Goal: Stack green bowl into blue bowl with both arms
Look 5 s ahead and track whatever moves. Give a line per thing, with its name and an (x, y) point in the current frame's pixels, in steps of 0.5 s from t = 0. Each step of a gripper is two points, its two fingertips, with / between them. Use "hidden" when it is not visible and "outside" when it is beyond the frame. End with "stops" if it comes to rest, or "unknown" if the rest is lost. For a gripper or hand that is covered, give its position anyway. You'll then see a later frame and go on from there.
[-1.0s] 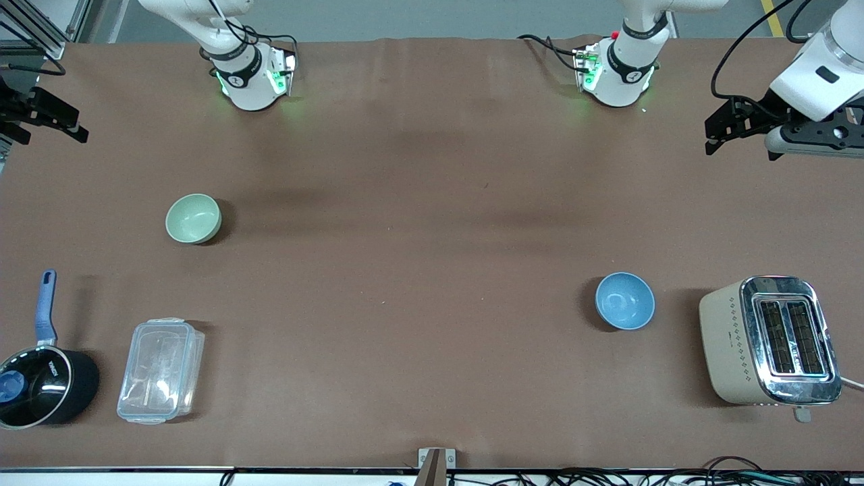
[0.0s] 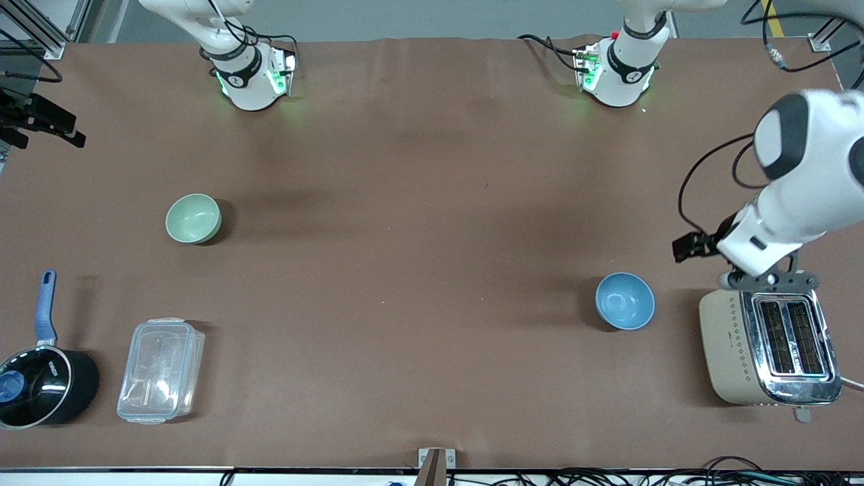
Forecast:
green bowl: (193, 219) (193, 219) (193, 219) (193, 219) (193, 219) (193, 219) (198, 216) (192, 214) (227, 210) (280, 207) (364, 210)
blue bowl: (625, 301) (625, 301) (625, 301) (621, 296) (593, 288) (503, 261) (416, 238) (396, 237) stops
robot's left gripper: (678, 259)/(726, 260) (652, 292)/(692, 292) (642, 298)/(666, 298) (645, 297)/(651, 297) (628, 298)/(630, 298) (533, 262)/(535, 262) (437, 231)/(439, 231) (416, 233)/(418, 232) (412, 254)/(431, 251) (515, 274)/(561, 267) (659, 233)/(718, 232)
robot's right gripper: (29, 144)/(82, 143) (24, 186)/(74, 184) (75, 211)/(116, 210) (124, 217)/(157, 216) (151, 222)/(178, 222) (166, 218)/(180, 218) (175, 217)/(176, 217) (171, 216)/(173, 216) (168, 209)/(170, 209) (256, 207)/(257, 207) (348, 207)/(350, 207)

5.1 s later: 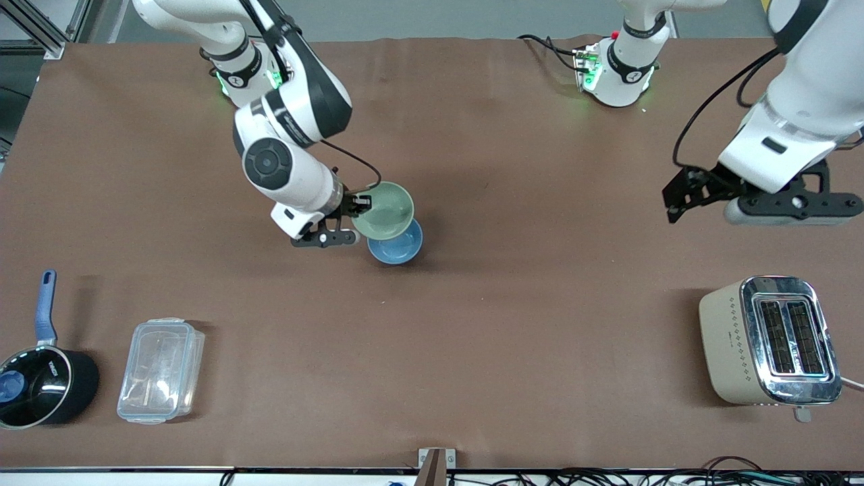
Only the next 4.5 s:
green bowl: (383, 211) (393, 225) (394, 236) stops
robot's left gripper: (671, 220)/(731, 221) (705, 178)/(766, 183) (707, 167)/(767, 172) stops
robot's right gripper: (353, 213)/(355, 213) (366, 228)/(368, 228) (366, 236)/(368, 236) (356, 241)/(370, 241) (278, 250)/(318, 253) (160, 209)/(207, 216) (72, 167)/(126, 172) (33, 138)/(91, 142) (30, 144)/(87, 150) unknown

